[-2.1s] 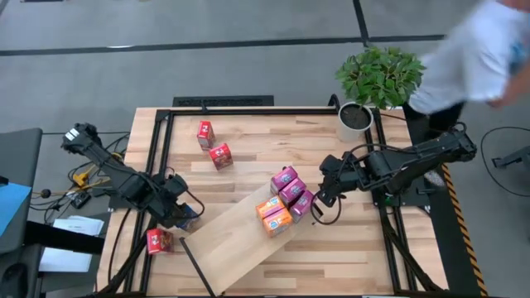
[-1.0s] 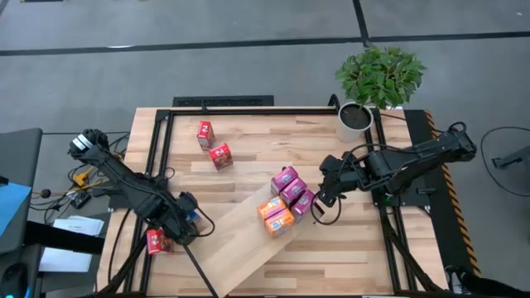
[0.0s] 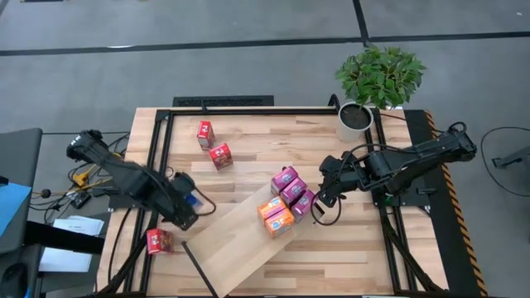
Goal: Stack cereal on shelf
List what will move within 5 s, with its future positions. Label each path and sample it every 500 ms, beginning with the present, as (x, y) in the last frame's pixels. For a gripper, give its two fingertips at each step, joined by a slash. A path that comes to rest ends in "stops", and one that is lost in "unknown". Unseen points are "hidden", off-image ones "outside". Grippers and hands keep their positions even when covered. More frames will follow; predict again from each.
blue cereal box: (189, 203) (226, 189) (252, 197) (258, 204) (261, 202) (261, 202) (261, 203) (259, 205) (253, 208) (249, 209) (248, 209)
orange cereal box: (272, 210) (272, 210) (272, 210) (276, 215) (276, 215) (276, 215) (278, 218) stops
orange cereal box: (279, 223) (279, 223) (279, 223) (285, 228) (285, 228) (285, 228) (286, 230) stops
robot's left gripper: (183, 202)/(189, 208) (216, 183)/(220, 189) (242, 193)/(246, 200) (248, 199)/(252, 207) (251, 197)/(254, 205) (252, 197)/(255, 205) (251, 200)/(254, 208) (252, 197)/(254, 206) (253, 195)/(257, 207) (221, 182)/(225, 191) (222, 202)/(223, 202)

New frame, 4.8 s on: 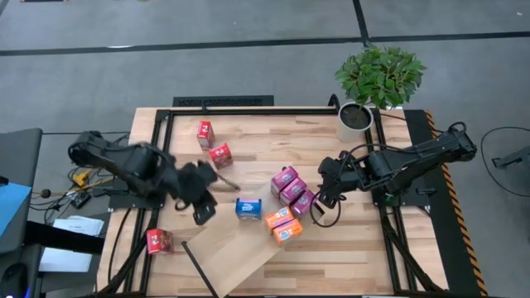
blue cereal box: (248, 209) (251, 210) (261, 209) (268, 204) stops
robot's left gripper: (215, 198)/(218, 203) (234, 207)/(234, 207) (249, 215)/(249, 215) (257, 212)/(257, 212) (256, 210)/(256, 210) (247, 195)/(247, 195) (245, 195)/(245, 195) (245, 196)/(245, 196) (245, 196)/(245, 196) (236, 190)/(237, 191) (195, 204)/(195, 211)
robot's right gripper: (317, 187)/(324, 173) (317, 187)/(324, 173) (317, 187)/(324, 173) (316, 188)/(323, 175) (320, 207)/(323, 193) (316, 238)/(316, 237) (295, 243)/(295, 241) (292, 237)/(292, 235) (290, 234)/(291, 232) (304, 229)/(304, 227) (313, 223)/(315, 218)

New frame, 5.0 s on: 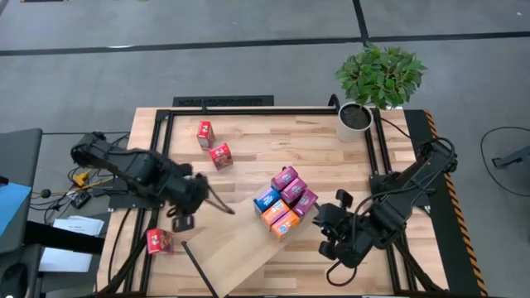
red cereal box: (160, 241) (160, 241) (160, 241) (160, 241) (160, 241) (160, 241) (160, 241) (160, 241) (158, 239) (151, 227) (175, 201)
robot's left gripper: (195, 204)/(195, 211) (161, 218)/(174, 233) (141, 227)/(161, 234) (143, 231)/(163, 237) (144, 240)/(164, 245) (145, 238)/(165, 244) (146, 237)/(166, 243) (148, 238)/(165, 242) (152, 238)/(163, 242) (147, 227)/(158, 230) (170, 197)/(177, 196)
robot's right gripper: (313, 223)/(315, 218) (317, 231)/(320, 220) (321, 233)/(324, 221) stops

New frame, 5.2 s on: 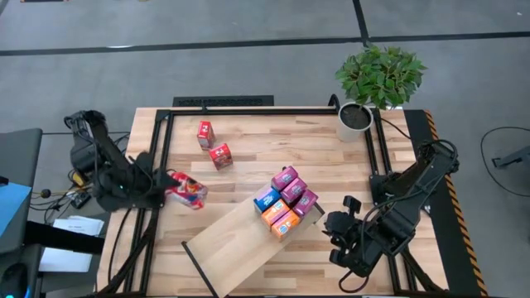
red cereal box: (185, 190) (211, 211) (225, 236) (223, 238) (230, 227) (239, 229) (245, 238) (246, 245) (249, 248) (253, 248) (254, 248)
robot's left gripper: (176, 187)/(181, 186) (204, 196)/(203, 199) (223, 225)/(217, 234) (227, 216)/(226, 231) (233, 219)/(234, 233) (240, 222)/(244, 232) (248, 235)/(253, 244) (245, 238)/(250, 247) (249, 244)/(254, 253) stops

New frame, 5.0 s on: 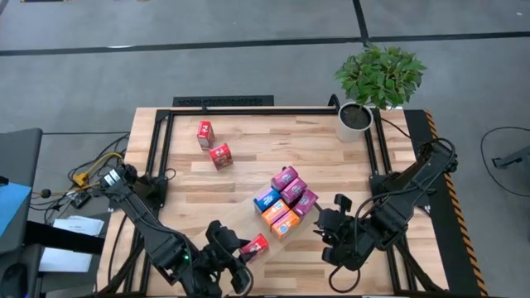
red cereal box: (254, 248) (254, 248) (251, 245) (245, 235) (239, 226) stops
robot's left gripper: (252, 243)/(257, 252) (249, 242)/(259, 261) (240, 237)/(248, 259) (227, 212)/(238, 233) (221, 199)/(230, 215) (200, 176)/(211, 190) (219, 191)/(225, 199) (225, 202)/(229, 211) (228, 201)/(231, 209) (226, 193)/(229, 200) (225, 196)/(222, 204)
robot's right gripper: (313, 232)/(315, 224) (313, 232)/(315, 224) (313, 232)/(315, 224) (313, 232)/(315, 224) (313, 232)/(315, 224) (311, 234)/(313, 225) (308, 236)/(309, 228) (303, 240)/(304, 233) (282, 232)/(282, 231) (267, 208)/(266, 208) (289, 224)/(289, 223)

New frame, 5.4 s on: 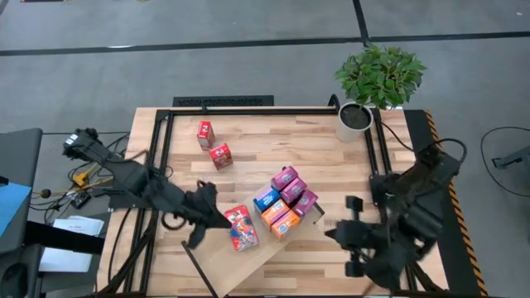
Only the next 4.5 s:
red cereal box: (241, 228) (241, 228) (241, 216) (237, 199) stops
purple cereal box: (305, 204) (305, 204) (305, 204) (305, 204) (304, 203) (302, 201) (299, 198) (296, 195) (301, 199) (302, 201)
robot's left gripper: (232, 225)/(232, 226) (248, 256)/(248, 256) (243, 244)/(243, 244) (213, 194)/(213, 194) (202, 173)/(211, 186) (199, 172)/(206, 184) (211, 178)/(217, 193) (220, 177)/(226, 194) (228, 187)/(232, 204) (227, 185)/(231, 202)
robot's right gripper: (326, 235)/(326, 234) (333, 239)/(333, 238) (334, 241)/(334, 240) (333, 243)/(333, 241) (330, 238)/(331, 232) (320, 220)/(327, 207) (311, 201)/(320, 190) (308, 195)/(317, 184) (312, 202)/(321, 191) (324, 213)/(332, 202)

